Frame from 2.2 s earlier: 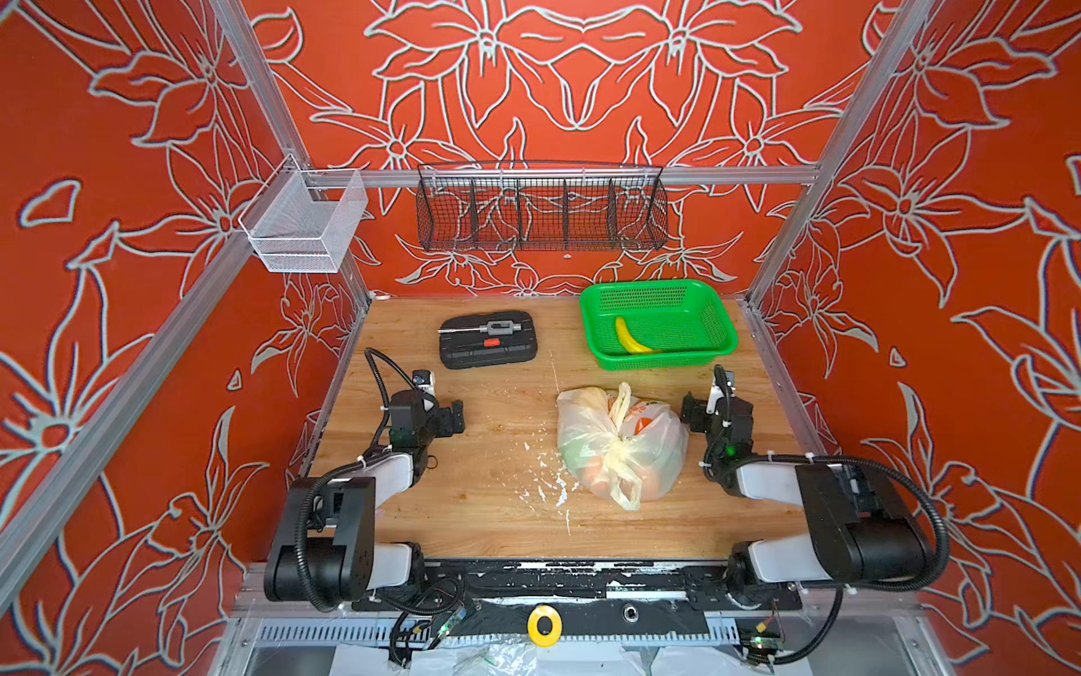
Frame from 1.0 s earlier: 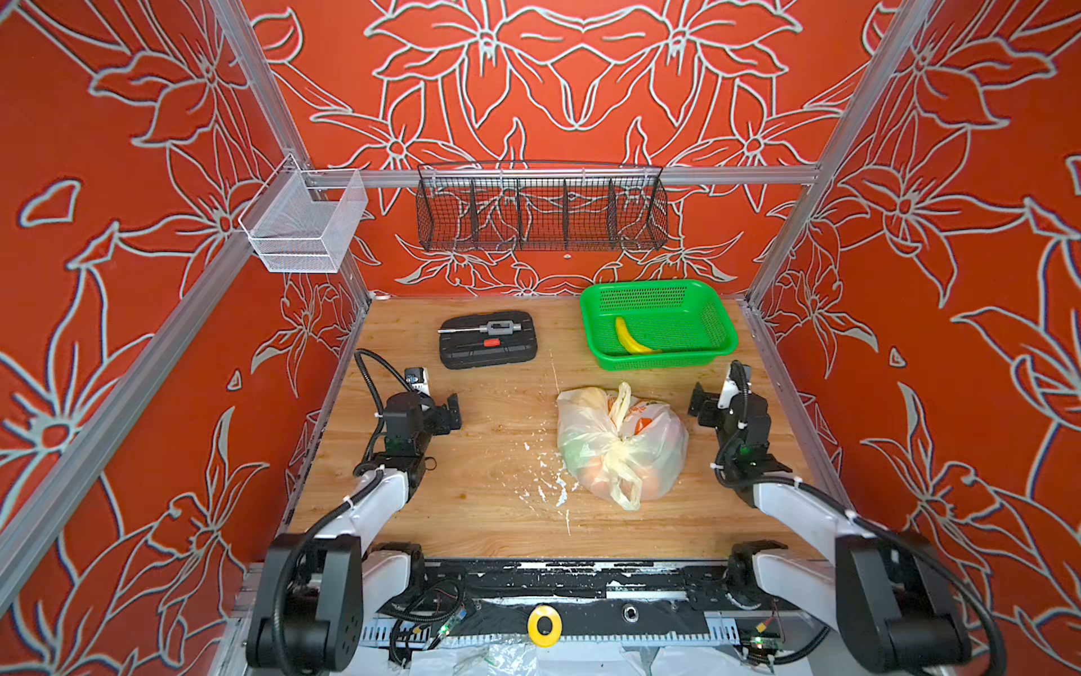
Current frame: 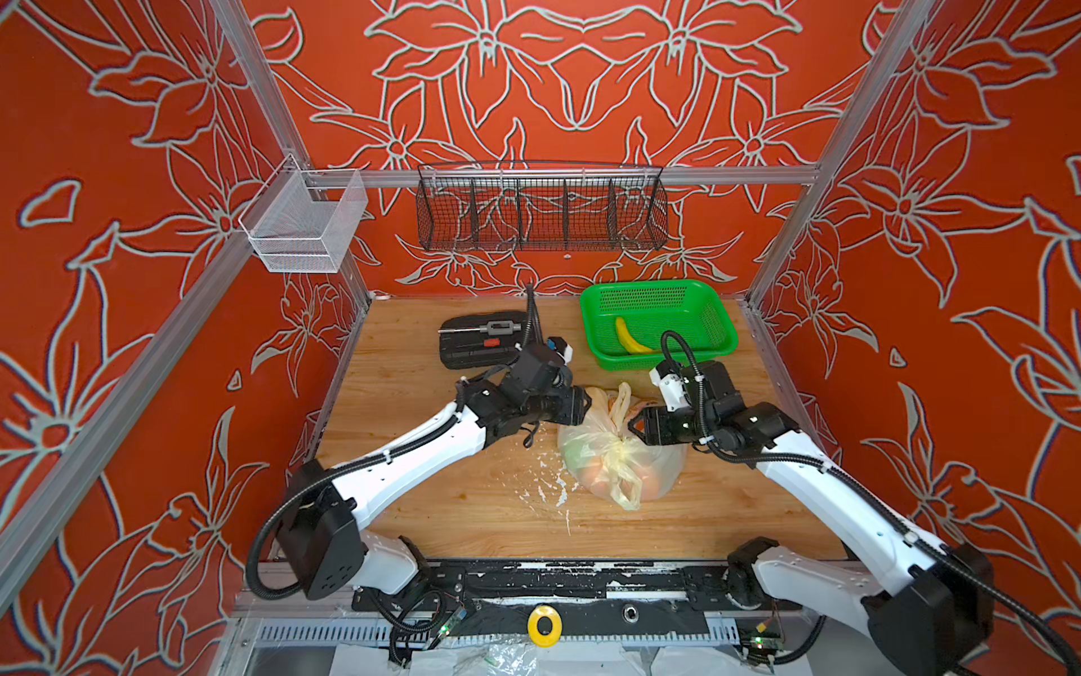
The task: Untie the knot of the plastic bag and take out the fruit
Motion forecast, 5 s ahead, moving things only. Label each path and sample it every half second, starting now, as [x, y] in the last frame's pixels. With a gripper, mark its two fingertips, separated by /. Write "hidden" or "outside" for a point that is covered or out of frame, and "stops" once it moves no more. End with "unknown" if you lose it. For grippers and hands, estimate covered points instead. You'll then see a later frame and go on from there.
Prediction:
left gripper: [586, 419]/[589, 397] [610, 444]/[615, 426] [610, 444]/[613, 436] [605, 436]/[608, 429] [592, 432]/[596, 420] [598, 424]/[605, 406] [605, 426]/[614, 410] [603, 430]/[609, 421] [594, 428]/[599, 420] [587, 420]/[596, 406] [583, 411]/[595, 389]
right gripper: [642, 443]/[630, 422] [633, 451]/[625, 434] [633, 446]/[628, 436] [649, 443]/[645, 431] [660, 446]/[652, 428] [654, 453]/[638, 430] [638, 458]/[622, 438] [634, 455]/[627, 444] [650, 449]/[646, 438] [655, 452]/[647, 432] [657, 456]/[642, 426]

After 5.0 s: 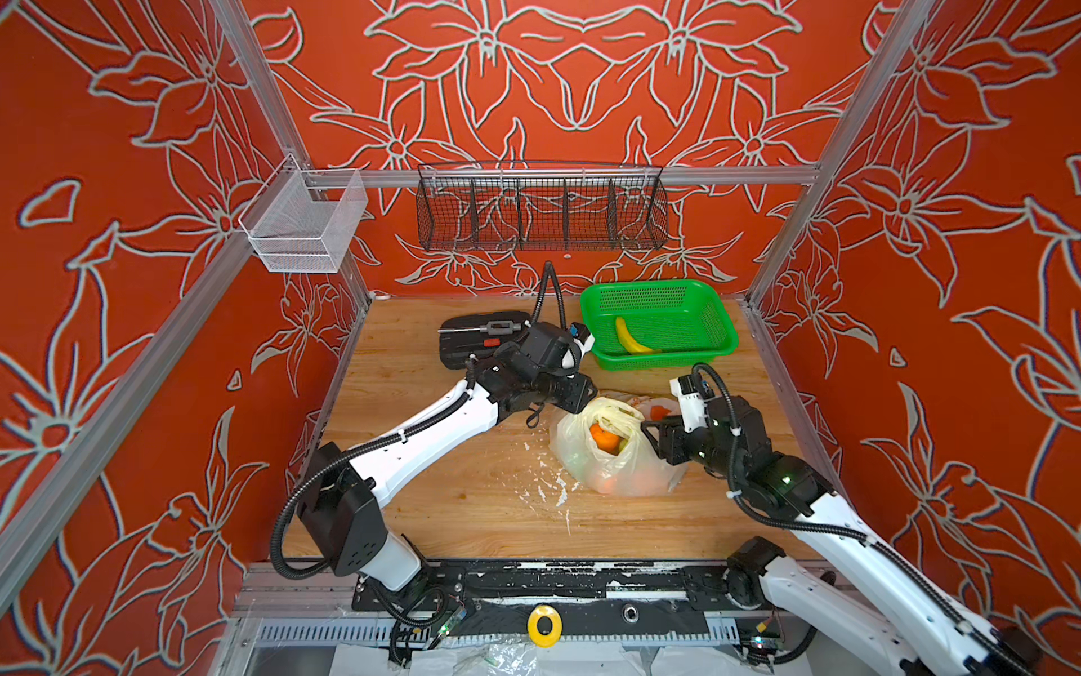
translucent plastic bag: [618, 444] [618, 444] [617, 438] [613, 428] [607, 417] [609, 419] stops
left gripper: [583, 411]/[595, 389] [601, 414]/[611, 401] [599, 394]/[604, 386] [591, 368]/[594, 362] [579, 353]/[580, 346] [576, 370]/[578, 363] [584, 392]/[586, 385] [584, 390]/[586, 384] [586, 382]/[587, 375] [584, 382]/[585, 375] [579, 389]/[581, 382]
right gripper: [657, 456]/[642, 426] [640, 451]/[622, 426] [648, 448]/[630, 419] [649, 459]/[626, 428] [643, 476]/[615, 445] [634, 455]/[612, 426] [611, 416]/[595, 392] [610, 416]/[598, 397] [630, 477]/[621, 465] [646, 481]/[633, 464] [628, 436]/[614, 408]

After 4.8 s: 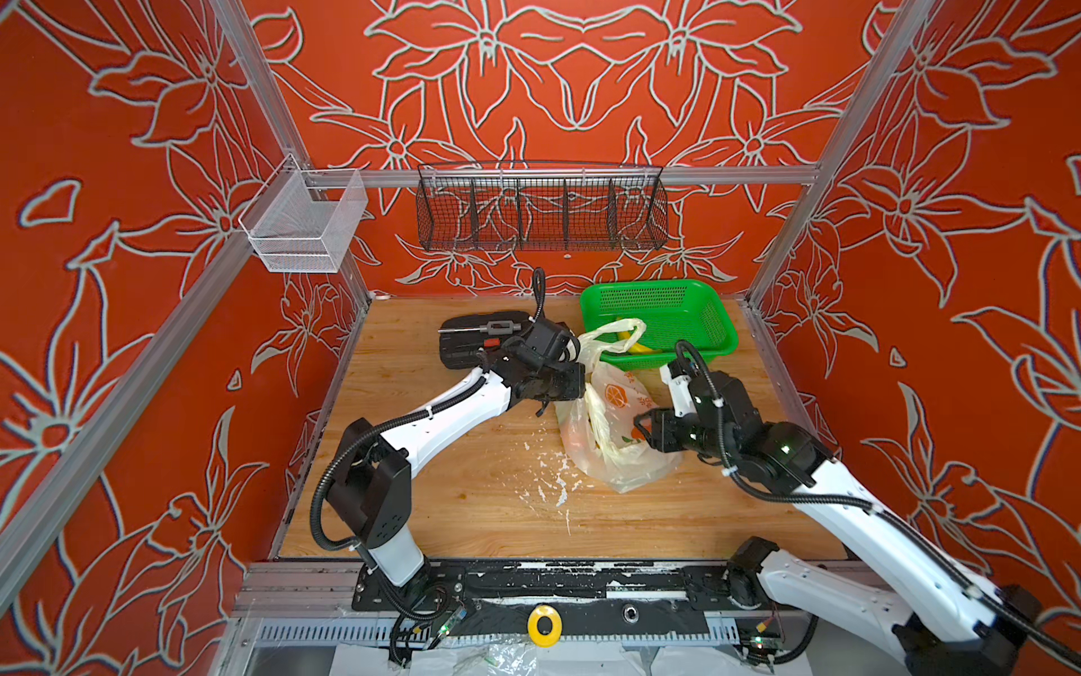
orange: hidden hidden [600, 409] hidden [571, 433] [571, 433] [571, 433] [571, 433] [572, 433] hidden [578, 433]
left gripper: [581, 387]/[583, 380] [578, 390]/[579, 384] [572, 390]/[574, 384] [525, 403]/[525, 396] [520, 399]/[527, 379] [541, 390]/[550, 367] [551, 391]/[560, 371] [563, 395]/[570, 379] [585, 394]/[590, 383] [620, 408]/[624, 400] [643, 499]/[649, 492]
right gripper: [652, 448]/[633, 421] [600, 422]/[591, 394] [614, 421]/[607, 404] [673, 399]/[671, 388] [685, 394]/[672, 373] [640, 403]/[619, 382] [607, 410]/[586, 390] [616, 409]/[597, 386] [647, 405]/[624, 379] [669, 399]/[648, 374] [676, 405]/[662, 386]

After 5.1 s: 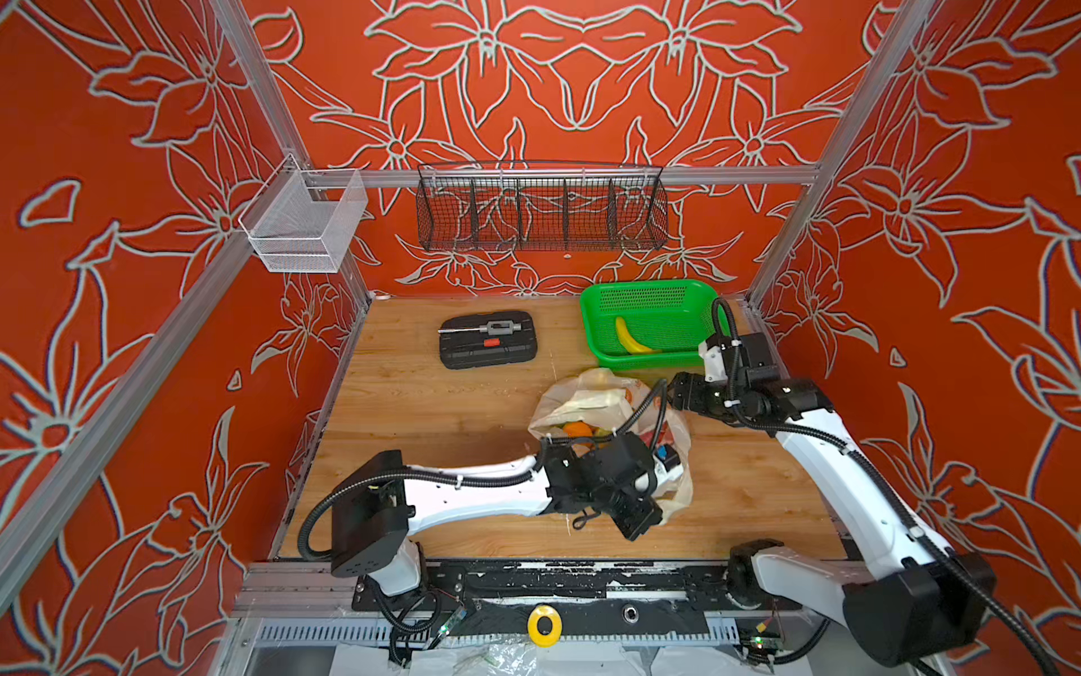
left gripper: [645, 527]/[652, 521] [642, 553]/[650, 546] [635, 551]/[661, 530] [606, 504]/[636, 475] [587, 464]/[604, 440] [579, 460]/[588, 443] [567, 463]/[575, 453] [562, 463]/[569, 455] stops
right gripper: [677, 407]/[665, 390] [674, 407]/[659, 390] [661, 413]/[647, 393] [636, 440]/[622, 421] [620, 495]/[607, 481] [614, 510]/[602, 496] [606, 492]/[594, 474] [602, 482]/[591, 461] [599, 477]/[590, 456] [597, 472]/[590, 450] [600, 469]/[591, 445]

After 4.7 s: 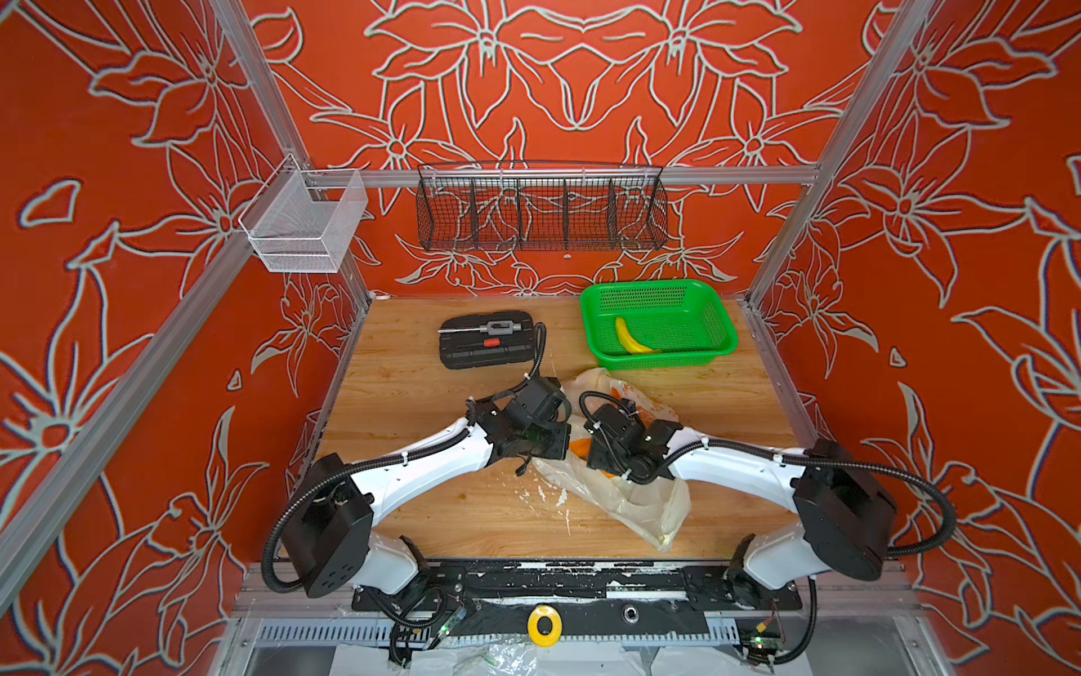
orange: [603, 460] [604, 458] [606, 454] [624, 418] [634, 348] [630, 319] [633, 327] stops
left gripper: [559, 458]/[566, 451] [559, 457]/[566, 450] [569, 452]/[582, 431] [568, 446]/[591, 415] [555, 427]/[585, 392] [543, 421]/[572, 387] [541, 424]/[571, 391] [544, 427]/[574, 396] [551, 426]/[581, 400] [561, 430]/[587, 411] [568, 430]/[588, 417]
right gripper: [596, 470]/[589, 448] [602, 468]/[592, 444] [610, 472]/[596, 445] [632, 441]/[615, 411] [645, 365]/[631, 336] [642, 332]/[625, 309] [646, 338]/[630, 313] [655, 345]/[637, 318] [671, 330]/[643, 303] [663, 346]/[637, 320] [642, 418]/[620, 389]

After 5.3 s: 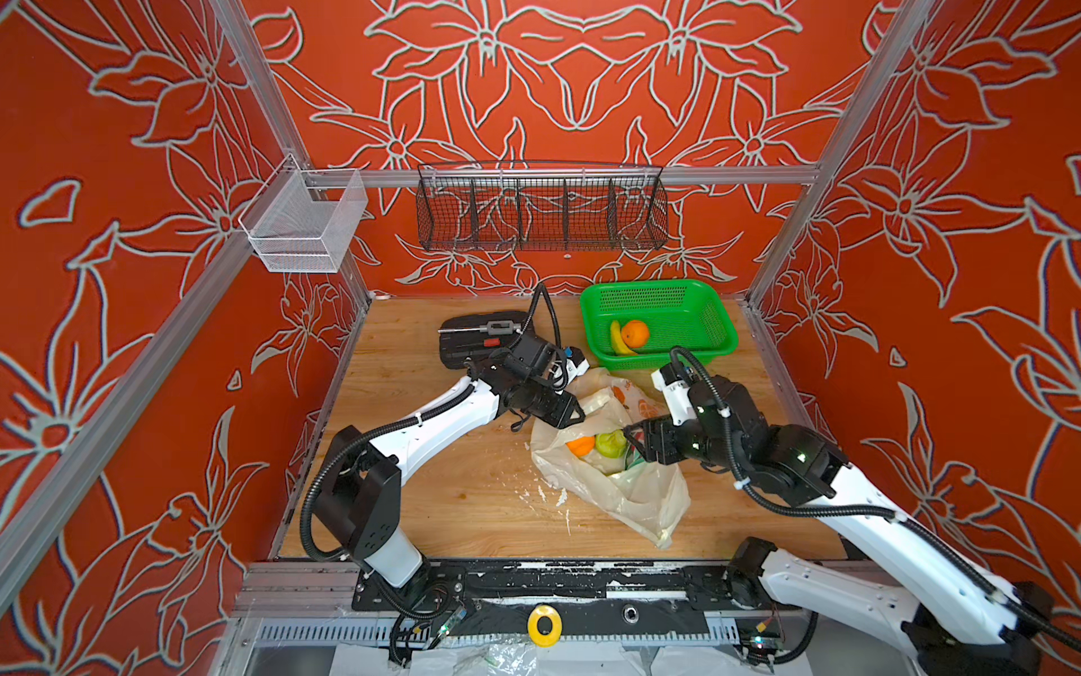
left gripper: [568, 426]/[583, 416] [560, 419]/[572, 407] [556, 416]/[566, 404] stops
right gripper: [645, 460]/[623, 431] [603, 510]/[588, 489] [586, 521]/[570, 499] [585, 527]/[568, 506] [586, 534]/[569, 515] [591, 522]/[574, 498] [598, 499]/[579, 467] [596, 486]/[580, 455] [594, 473]/[581, 443] [594, 462]/[582, 432] [598, 460]/[584, 429]

